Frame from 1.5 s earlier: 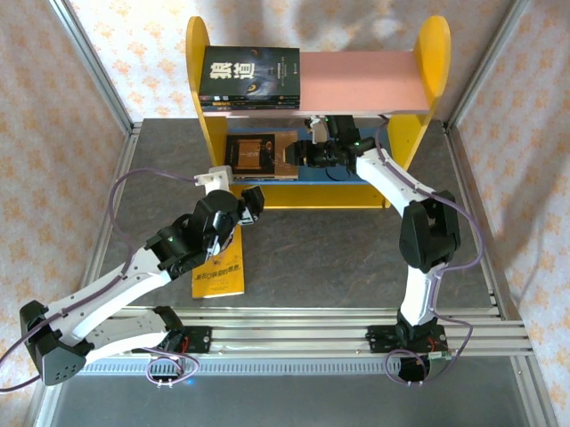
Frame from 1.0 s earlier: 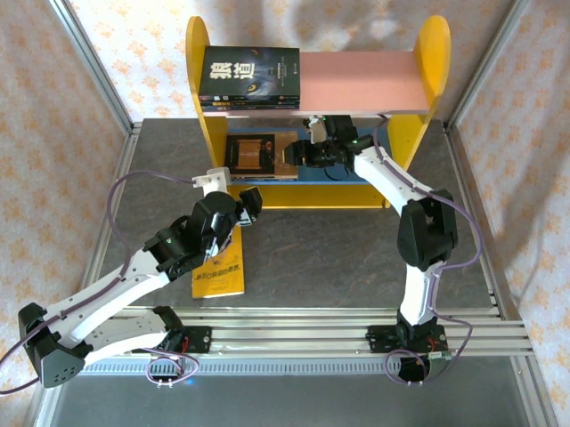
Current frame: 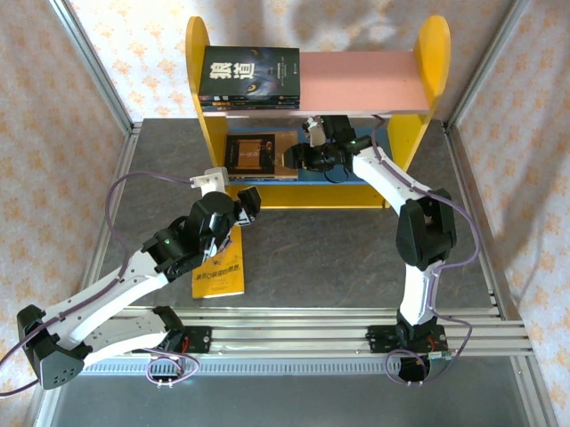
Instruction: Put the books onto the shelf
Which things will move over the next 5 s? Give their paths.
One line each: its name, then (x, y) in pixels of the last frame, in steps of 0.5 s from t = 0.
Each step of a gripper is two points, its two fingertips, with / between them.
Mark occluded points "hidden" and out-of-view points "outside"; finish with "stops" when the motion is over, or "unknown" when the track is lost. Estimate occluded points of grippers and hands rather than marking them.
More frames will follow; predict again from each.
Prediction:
yellow book: (218, 261) (218, 261) (218, 261) (223, 258) (228, 255) (242, 252) (268, 248) (289, 246) (289, 246) (288, 246) (282, 247)
robot's left gripper: (229, 193)/(252, 189) (225, 203)/(248, 199) (206, 237)/(231, 230) (201, 255)/(228, 249) (219, 262)/(244, 258) (262, 247)/(284, 245) (291, 247)/(312, 247) (273, 239)/(295, 237) (252, 243)/(273, 239) stops
robot's right gripper: (283, 163)/(297, 164) (287, 163)/(302, 164) (301, 166)/(318, 167) (312, 195)/(328, 195) (306, 217)/(322, 217) (306, 216)/(323, 216) (313, 222)/(331, 222) (309, 225)/(328, 225) (303, 233)/(321, 233) (301, 236)/(318, 236) (290, 250)/(306, 249)

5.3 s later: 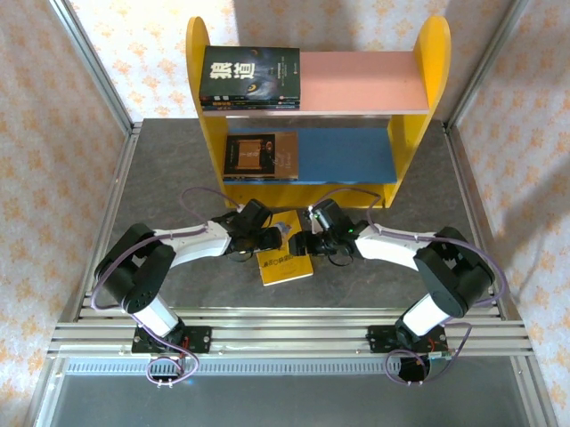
yellow book: (281, 247) (281, 247) (285, 246) (289, 244) (292, 242) (291, 241) (286, 241) (275, 239) stops
robot's left gripper: (256, 244)/(277, 240) (257, 243)/(279, 240) (258, 243)/(279, 240) (274, 228)/(294, 225) (272, 219)/(292, 218) (252, 230)/(274, 229) (251, 236)/(273, 235) stops
robot's right gripper: (291, 248)/(308, 247) (297, 243)/(315, 243) (299, 244)/(317, 244) (299, 247)/(317, 247) (297, 242)/(316, 242) (297, 243)/(315, 243) (303, 242)/(310, 242) (296, 240)/(298, 240) stops

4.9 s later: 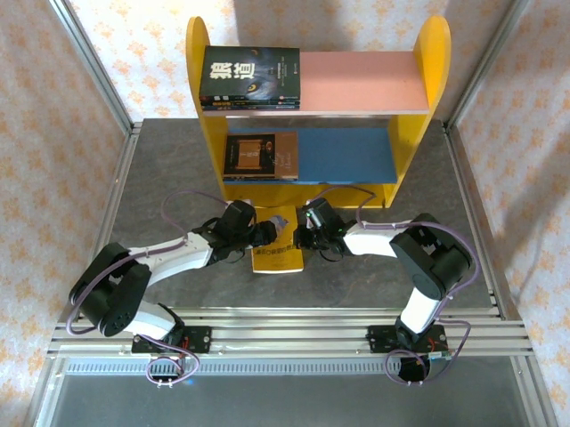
yellow book: (275, 239) (275, 239) (269, 240) (264, 241) (262, 243) (262, 244) (262, 244) (262, 244) (258, 242) (252, 241) (250, 239)
robot's left gripper: (255, 235)/(274, 231) (255, 236)/(270, 232) (248, 233)/(268, 230) (242, 238)/(263, 235) (238, 239)/(260, 235) (229, 244)/(251, 239) (237, 245)/(258, 240) (239, 245)/(260, 240) (239, 246)/(259, 240) (229, 247)/(250, 242) (230, 246)/(249, 240)
robot's right gripper: (295, 240)/(297, 240) (295, 240)/(297, 240) (291, 240)/(292, 240) (286, 241)/(287, 241) (280, 241)/(288, 241) (279, 244)/(295, 243) (276, 246)/(293, 243) (273, 248)/(291, 244) (277, 246)/(282, 245) (273, 243)/(274, 243) (272, 244)/(272, 244)

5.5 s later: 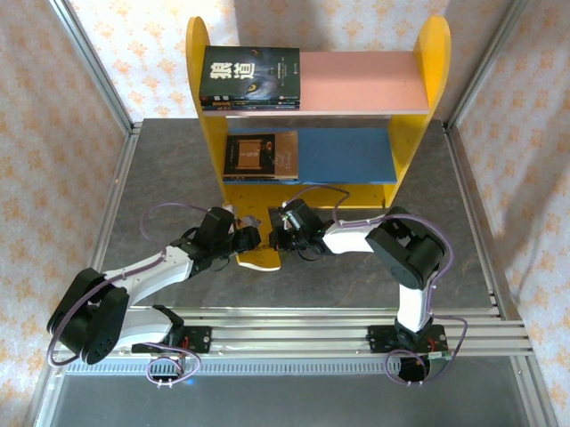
yellow book: (251, 236) (250, 236) (250, 235) (254, 226) (257, 205) (261, 184) (265, 167) (268, 158) (276, 154) (277, 150) (285, 147)
robot's left gripper: (243, 241)/(258, 236) (242, 240)/(254, 237) (241, 242)/(250, 240) (246, 240)/(248, 240) (251, 236)/(254, 236) (259, 209)/(261, 209) (261, 169)/(262, 168) (268, 164)/(270, 162) (276, 160)/(278, 159) (278, 156)/(279, 155) (280, 158)/(286, 152)
robot's right gripper: (271, 244)/(273, 244) (264, 243)/(273, 242) (264, 243)/(277, 242) (278, 242)/(293, 240) (304, 237)/(321, 237) (315, 212)/(334, 214) (314, 187)/(333, 197) (297, 175)/(312, 189) (298, 166)/(307, 180) (303, 167)/(306, 171) (314, 161)/(315, 162)

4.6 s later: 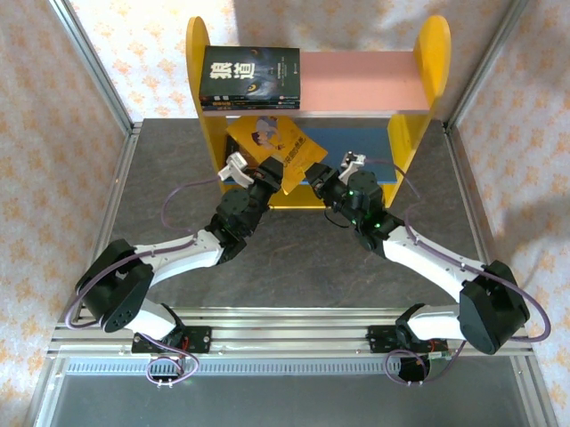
yellow book: (277, 149) (287, 146) (294, 144) (284, 146) (274, 147) (267, 148) (263, 149) stops
robot's left gripper: (277, 156)/(278, 155) (279, 160)/(287, 153) (252, 166)/(264, 158) (232, 178)/(251, 172) (220, 187)/(241, 182) (210, 189)/(233, 184) (207, 189)/(230, 183) (205, 188)/(228, 182) stops
robot's right gripper: (306, 167)/(306, 168) (316, 160)/(316, 161) (323, 152)/(323, 153) (317, 153)/(318, 154) (304, 149)/(305, 149) (295, 146)/(296, 146) (290, 145)/(291, 145) stops

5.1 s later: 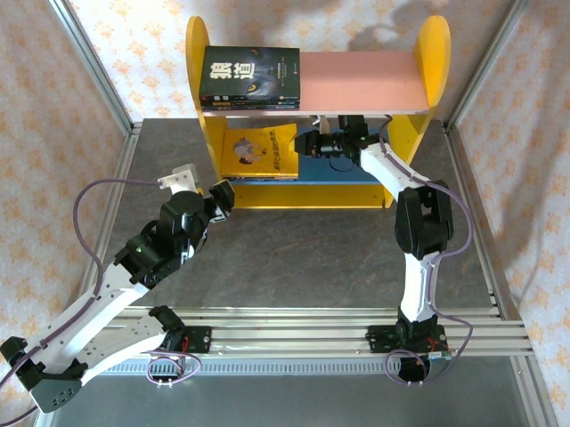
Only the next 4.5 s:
robot's left gripper: (201, 189)/(224, 183) (200, 190)/(223, 184) (200, 190)/(223, 184) (198, 191)/(221, 184) (195, 192)/(217, 186) (194, 194)/(217, 188) (182, 185)/(215, 180) (167, 166)/(208, 162) (137, 189)/(178, 180) (145, 213)/(180, 203)
robot's right gripper: (290, 148)/(291, 148) (289, 147)/(291, 148) (286, 148)/(292, 149) (282, 147)/(294, 148) (287, 147)/(302, 148) (297, 153)/(313, 154) (325, 157)/(351, 157) (357, 183)/(390, 183) (379, 188)/(416, 193) (379, 197)/(414, 203)

